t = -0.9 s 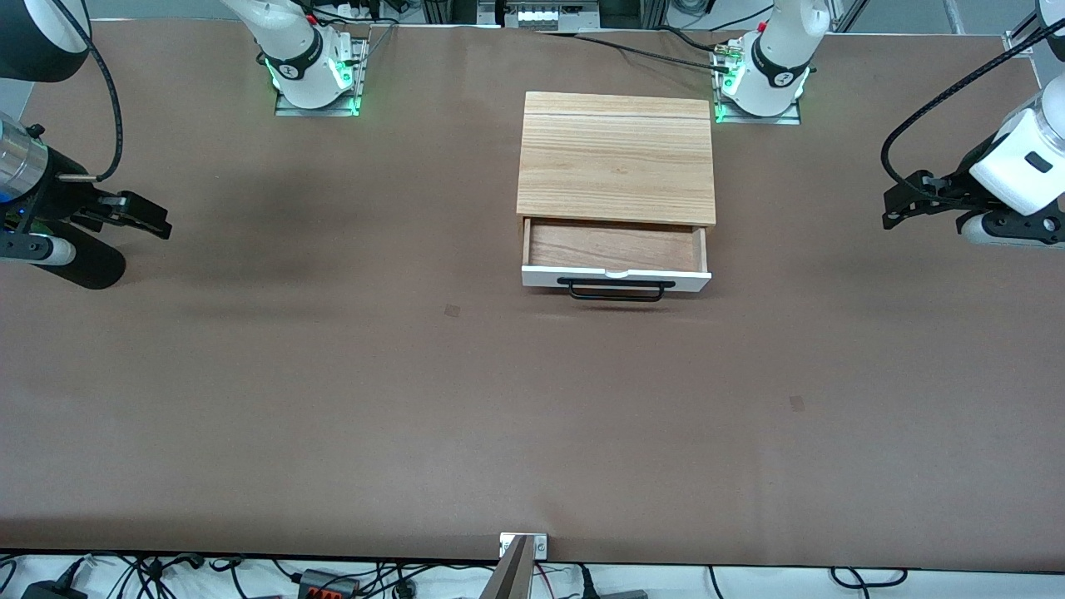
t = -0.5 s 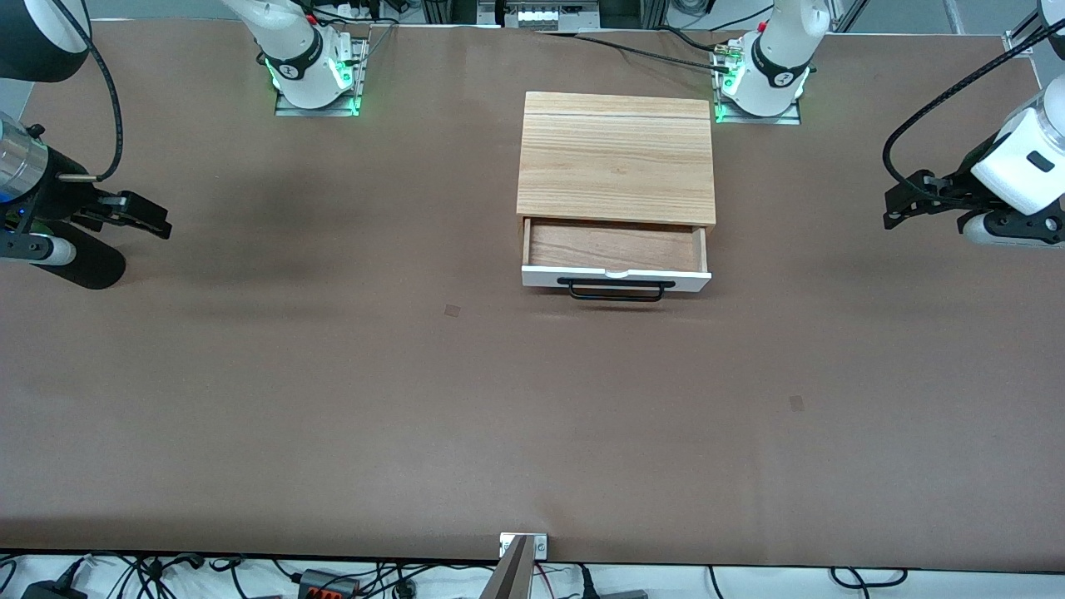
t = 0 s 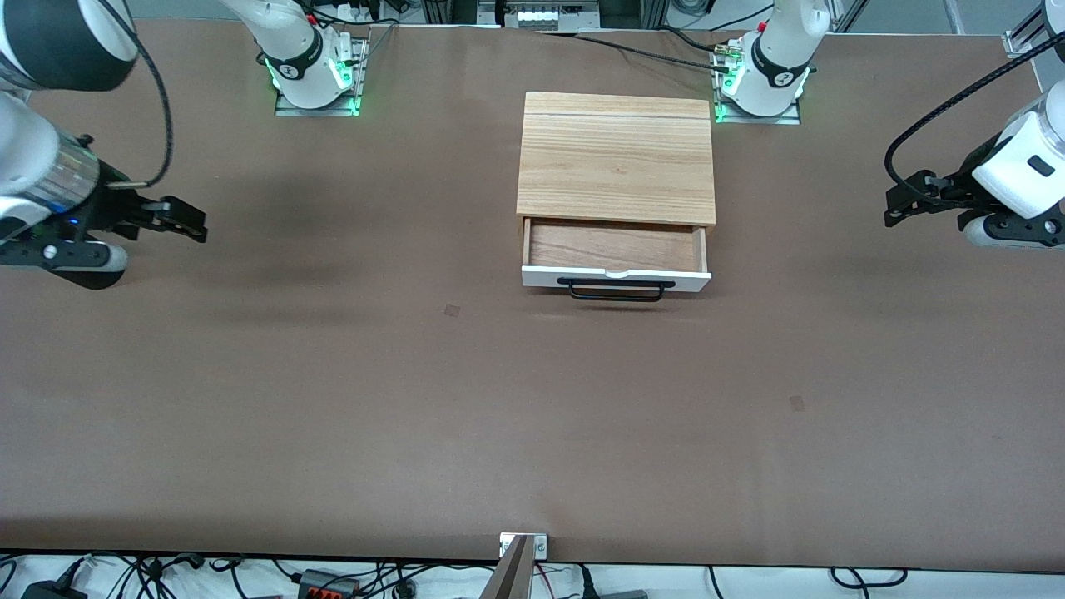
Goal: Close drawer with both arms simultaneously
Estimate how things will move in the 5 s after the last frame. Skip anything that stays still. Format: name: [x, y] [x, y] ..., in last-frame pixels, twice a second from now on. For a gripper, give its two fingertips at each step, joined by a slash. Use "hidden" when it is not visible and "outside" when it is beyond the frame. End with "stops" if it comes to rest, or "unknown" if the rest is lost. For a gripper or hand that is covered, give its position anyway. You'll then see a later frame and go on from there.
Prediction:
white-fronted wooden drawer: [614, 260] [614, 260] [614, 260] [614, 260] [614, 260] [614, 260] [614, 253] [613, 240] stops
robot's left gripper: [888, 220]/[955, 224] [867, 206]/[931, 212] [769, 254]/[819, 266] [677, 313]/[720, 326] [653, 313]/[687, 327] [646, 297]/[677, 309] [644, 278]/[674, 288] [646, 255]/[675, 263] [648, 236]/[675, 243] [662, 243]/[690, 251] [770, 279]/[816, 298]
robot's right gripper: [141, 236]/[203, 238] [268, 276]/[319, 271] [382, 297]/[426, 289] [448, 317]/[485, 317] [500, 294]/[539, 290] [508, 291]/[546, 288] [514, 274]/[552, 270] [511, 244]/[549, 238] [507, 229]/[546, 223] [491, 257]/[529, 253] [411, 314]/[452, 314]

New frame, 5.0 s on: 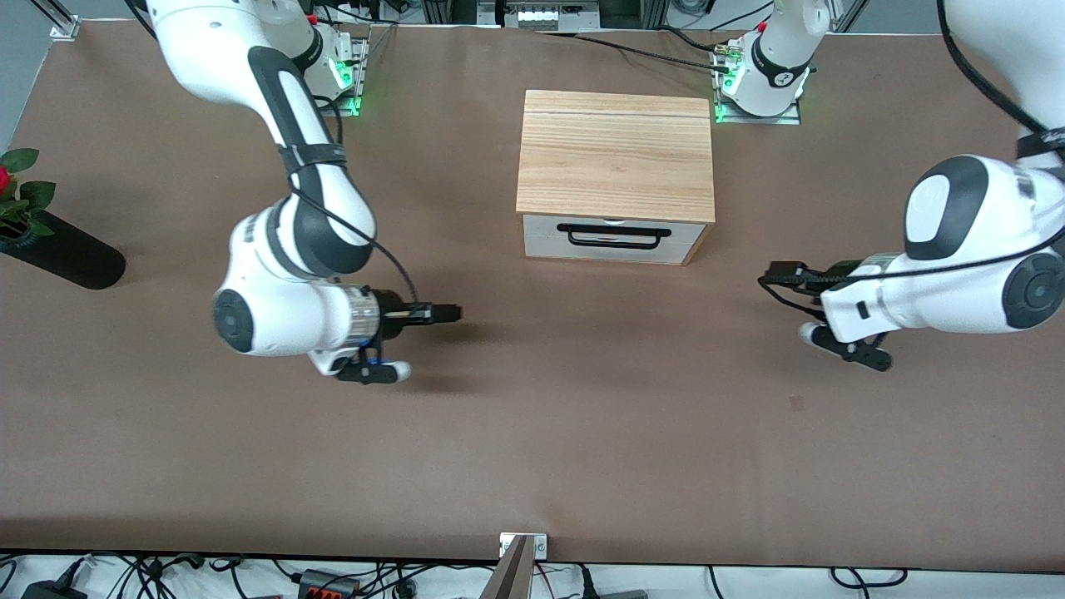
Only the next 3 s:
robot's left gripper: [769, 278]/[814, 298] [879, 261]/[940, 275] [898, 245]/[964, 244] [894, 245]/[958, 242] [882, 231]/[947, 231] stops
robot's right gripper: [413, 314]/[454, 313] [233, 339]/[287, 345] [123, 317]/[177, 330] [123, 275]/[182, 277] [100, 236]/[165, 235] stops

